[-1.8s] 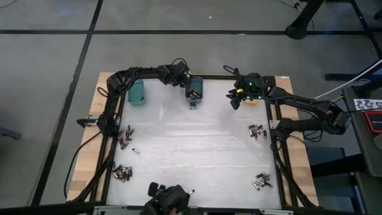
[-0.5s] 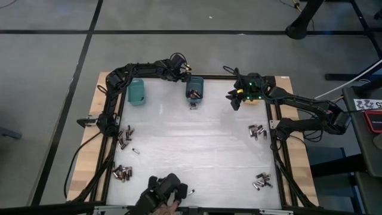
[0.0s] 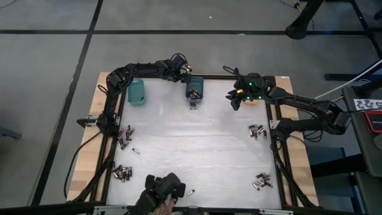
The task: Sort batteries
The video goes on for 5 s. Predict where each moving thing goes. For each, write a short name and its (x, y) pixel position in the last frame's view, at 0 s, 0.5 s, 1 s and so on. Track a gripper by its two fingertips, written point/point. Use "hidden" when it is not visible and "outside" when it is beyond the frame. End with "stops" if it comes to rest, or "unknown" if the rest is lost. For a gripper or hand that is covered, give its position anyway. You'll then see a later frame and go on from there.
robot's left gripper: (175, 77)/(181, 78) (176, 77)/(182, 78) (177, 79)/(183, 80) (178, 82)/(183, 85) (180, 76)/(183, 79) (182, 77)/(182, 77) (180, 79)/(180, 79) (185, 80)/(185, 80) (188, 75)/(188, 75) (184, 86)/(184, 86) (183, 93)/(183, 93)

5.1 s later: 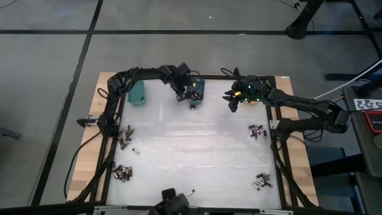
silver and black battery: (190, 192) (190, 192) (190, 192) (190, 192) (190, 192) (190, 192) (190, 192) (194, 159) hidden hidden hidden
robot's left gripper: (183, 95)/(183, 95) (183, 107)/(183, 107) (178, 130)/(178, 130) (183, 136)/(183, 136) (184, 138)/(184, 138) (188, 137)/(188, 137) (188, 137)/(188, 137) (186, 119)/(186, 119) (179, 113)/(179, 114) (176, 108)/(178, 114) (175, 110)/(177, 116)
robot's right gripper: (223, 98)/(225, 94) (222, 101)/(223, 97) (212, 130)/(211, 126) (207, 170)/(203, 165) (198, 194)/(194, 189) (194, 195)/(191, 190) (192, 190)/(191, 189) (195, 159)/(195, 158) (222, 109)/(222, 108) (245, 88)/(246, 88) (253, 91)/(255, 90)

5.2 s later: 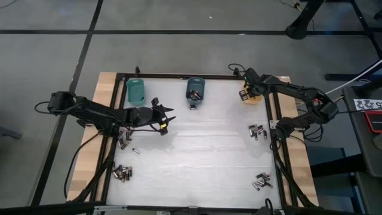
silver and black battery: (135, 151) (135, 151) hidden hidden hidden hidden hidden hidden hidden (192, 112) (214, 100)
robot's left gripper: (174, 110)/(176, 117) (174, 111)/(176, 117) (158, 123)/(160, 129) (141, 141)/(141, 147) (136, 146)/(135, 153) (137, 148)/(136, 154) (137, 151)/(137, 151) (143, 152)/(143, 152) (166, 136)/(166, 137) (193, 111)/(193, 112) (222, 95)/(222, 96)
robot's right gripper: (252, 92)/(255, 91) (248, 85)/(252, 83) (208, 86)/(210, 82) (201, 103)/(201, 98) (202, 104)/(202, 99) (202, 104)/(202, 99) (206, 102)/(207, 97) (214, 100)/(215, 95) (210, 104)/(209, 99) (217, 86)/(219, 82) (243, 77)/(248, 75)

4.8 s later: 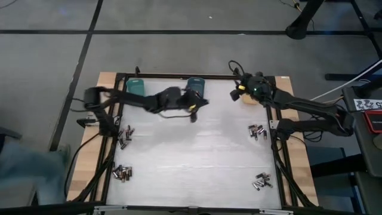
silver and black battery: (208, 102) (224, 97) (230, 96) (233, 97) (234, 96) (233, 95) (233, 94) (236, 86) hidden hidden hidden
robot's left gripper: (210, 101)/(210, 102) (231, 94)/(231, 95) (229, 97)/(229, 98) (234, 97)/(234, 97) (234, 96)/(234, 96) (234, 96)/(234, 96) (234, 95)/(234, 96) (227, 91)/(228, 96) (207, 110)/(207, 114) (187, 123)/(187, 125) (185, 121)/(185, 123)
robot's right gripper: (235, 81)/(239, 78) (237, 83)/(241, 81) (236, 91)/(238, 87) (235, 96)/(236, 92) (233, 96)/(234, 92) (231, 94)/(232, 91) (231, 93)/(231, 92) (234, 85)/(235, 85) (250, 88)/(251, 88) (251, 90)/(253, 90) (247, 91)/(251, 90)

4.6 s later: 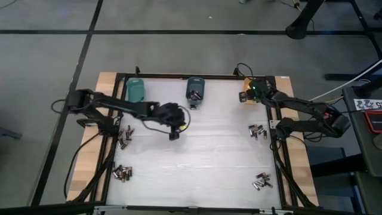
robot's left gripper: (186, 124)/(186, 125) (185, 121)/(185, 123) (185, 126)/(185, 129) (187, 126)/(186, 134) (186, 127)/(184, 135) (184, 127)/(183, 136) (183, 127)/(181, 135) (179, 117)/(178, 125) (174, 99)/(176, 107) (172, 99)/(174, 107) (172, 102)/(174, 109)
robot's right gripper: (248, 91)/(251, 91) (246, 92)/(250, 90) (237, 117)/(241, 114) (244, 126)/(253, 122) (246, 129)/(257, 125) (245, 129)/(256, 126) (245, 128)/(255, 125) (235, 120)/(241, 119) (208, 102)/(213, 99) (192, 92)/(198, 89) (193, 93)/(200, 89)

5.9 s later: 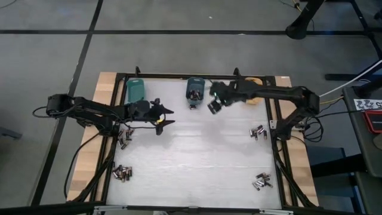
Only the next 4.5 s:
robot's right gripper: (216, 106)/(225, 100) (242, 126)/(253, 122) (251, 128)/(260, 127) (250, 126)/(259, 127) (250, 128)/(259, 130) (247, 125)/(255, 127) (244, 120)/(253, 120) (248, 113)/(257, 110) (253, 111)/(261, 107) (257, 109)/(264, 104)

